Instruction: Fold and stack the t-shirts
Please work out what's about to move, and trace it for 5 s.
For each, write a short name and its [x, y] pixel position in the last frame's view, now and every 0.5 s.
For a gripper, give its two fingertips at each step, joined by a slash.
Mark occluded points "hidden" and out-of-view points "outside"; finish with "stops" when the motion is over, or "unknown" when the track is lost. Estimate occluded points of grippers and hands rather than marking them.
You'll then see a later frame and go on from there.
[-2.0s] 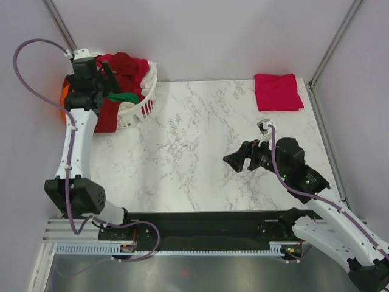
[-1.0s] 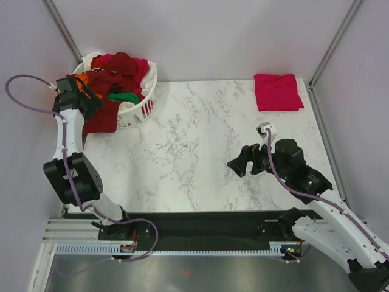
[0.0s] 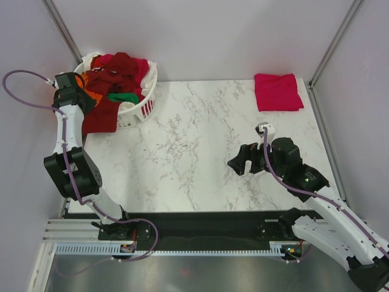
orange t-shirt: [82, 92] [88, 82] [127, 63] [200, 198] [188, 215] [188, 215] [189, 214] [203, 179] [219, 152] [235, 125] [235, 125]
robot's left gripper: [91, 107]/[93, 105] [90, 95]/[90, 95] outside [143, 109]/[155, 100] [140, 152]/[154, 144] [130, 159]/[146, 152] [128, 162]/[145, 154] [126, 162]/[143, 154] [128, 162]/[145, 155] [130, 162]/[146, 155] [142, 160]/[158, 154]
robot's right gripper: [228, 162]/[245, 157] [228, 163]/[245, 157] [229, 162]/[246, 156] [261, 144]/[283, 147] [240, 161]/[260, 164] [200, 221]/[217, 211] [206, 218]/[206, 218] [236, 134]/[258, 133] [247, 150]/[268, 151] [243, 154]/[261, 157] [249, 156]/[249, 156]

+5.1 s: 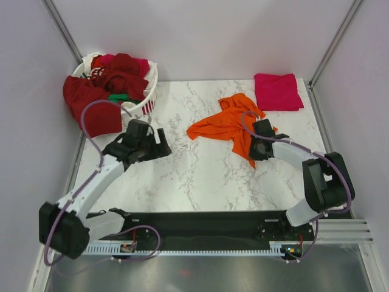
orange t-shirt: [235, 125] [235, 130] [236, 134] [236, 134] [236, 134] [235, 131] [225, 126] [211, 121] [222, 139] [219, 151] [217, 163]
robot's left gripper: [153, 155]/[170, 151] [181, 129]/[197, 127] [184, 134]/[194, 134] [185, 139]/[191, 138] [187, 139]/[192, 139] [193, 132]/[193, 132] [160, 55]/[160, 55] [96, 66]/[96, 66] [79, 101]/[79, 101] [108, 90]/[108, 90] [143, 116]/[162, 112]
robot's right gripper: [251, 158]/[251, 158] [252, 169]/[252, 169] [251, 170]/[251, 170] [251, 171]/[251, 171] [251, 171]/[251, 171] [251, 170]/[251, 170] [285, 83]/[285, 83] [346, 66]/[346, 66] outside [329, 57]/[329, 57] [255, 92]/[275, 95]

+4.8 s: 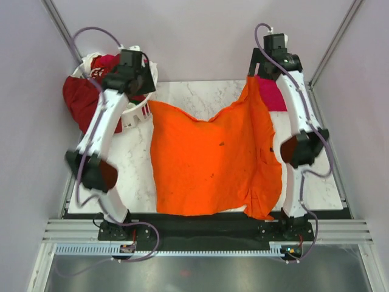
orange t-shirt: [216, 160] [219, 166] [219, 166] [219, 164] [220, 155] [218, 150] stops
white laundry basket of clothes: [115, 93] [115, 93] [115, 93] [115, 93] [115, 93] [114, 94] [116, 100] [115, 102] [113, 98] [115, 95] [115, 94]
robot's left gripper: [142, 90]/[153, 88] [143, 103]/[164, 99] [160, 143]/[177, 140] [164, 137]/[180, 133] [164, 116]/[179, 114] [161, 118]/[177, 115] [143, 118]/[164, 115] [147, 135]/[166, 134] [158, 101]/[176, 100] [154, 84]/[172, 82] [154, 149]/[172, 147]
robot's right gripper: [255, 73]/[276, 76] [268, 79]/[290, 85] [242, 126]/[258, 132] [236, 119]/[251, 125] [231, 103]/[244, 110] [228, 101]/[241, 108] [240, 86]/[258, 91] [241, 124]/[259, 129] [240, 121]/[258, 125] [235, 124]/[253, 127] [242, 133]/[262, 138]

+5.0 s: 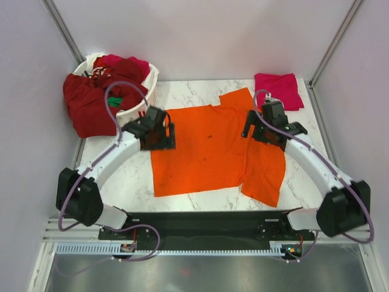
orange t-shirt: [218, 148] [218, 148] [218, 148] [217, 148] [216, 148] [215, 148] [215, 148] [213, 151] [211, 155] [210, 150] [212, 145]
robot's left gripper: [154, 149]/[172, 148] [149, 193]/[166, 188] [152, 195]/[160, 192] [154, 188]/[154, 188] [145, 182]/[145, 182] [145, 183]/[145, 183] [148, 182]/[148, 182] [149, 186]/[149, 186] [145, 192]/[145, 192] [148, 180]/[149, 179] [144, 166]/[144, 166]
robot's right gripper: [242, 134]/[262, 138] [248, 148]/[267, 155] [252, 148]/[272, 155] [260, 157]/[280, 166] [255, 180]/[275, 190] [261, 201]/[266, 203] [259, 201]/[259, 201] [265, 194]/[265, 194] [266, 190]/[266, 190] [258, 163]/[258, 163] [255, 146]/[255, 146]

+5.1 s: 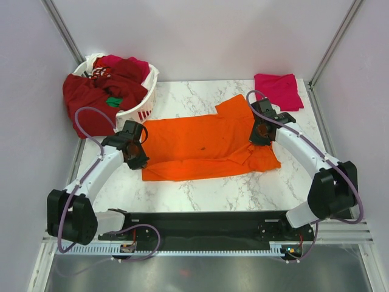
robot's left gripper: [144, 167]/[144, 166] [143, 167]/[143, 167] [136, 167]/[147, 163] [143, 163]/[154, 160] [160, 179]/[167, 178] [165, 177]/[169, 176] [159, 183]/[165, 181] [153, 179]/[162, 177] [150, 166]/[160, 164] [141, 165]/[151, 163] [140, 166]/[151, 164]
robot's right gripper: [255, 143]/[255, 143] [257, 134]/[257, 134] [247, 127]/[265, 132] [249, 133]/[261, 137] [241, 145]/[248, 148] [242, 146]/[245, 147] [238, 133]/[241, 134] [227, 116]/[241, 121] [249, 136]/[252, 137] [248, 143]/[251, 144] [238, 124]/[242, 126]

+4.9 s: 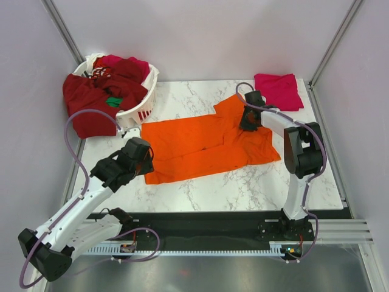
orange t-shirt: [211, 144] [211, 144] [214, 144] [223, 149] [223, 153] stops
robot's left gripper: [140, 165]/[151, 163] [144, 170]/[154, 168] [155, 174]/[164, 173] [157, 174]/[165, 173] [156, 171]/[170, 168] [148, 140]/[166, 140] [133, 157]/[152, 157] [134, 157]/[152, 157] [135, 157]/[153, 157] [145, 139]/[161, 138] [155, 128]/[165, 126]
robot's right gripper: [241, 128]/[244, 129] [241, 132]/[252, 135] [264, 148]/[275, 154] [275, 153]/[290, 165] [282, 141]/[299, 154] [250, 111]/[267, 118] [243, 104]/[257, 109] [245, 107]/[257, 110] [250, 108]/[250, 108] [249, 120]/[249, 120] [248, 120]/[248, 120]

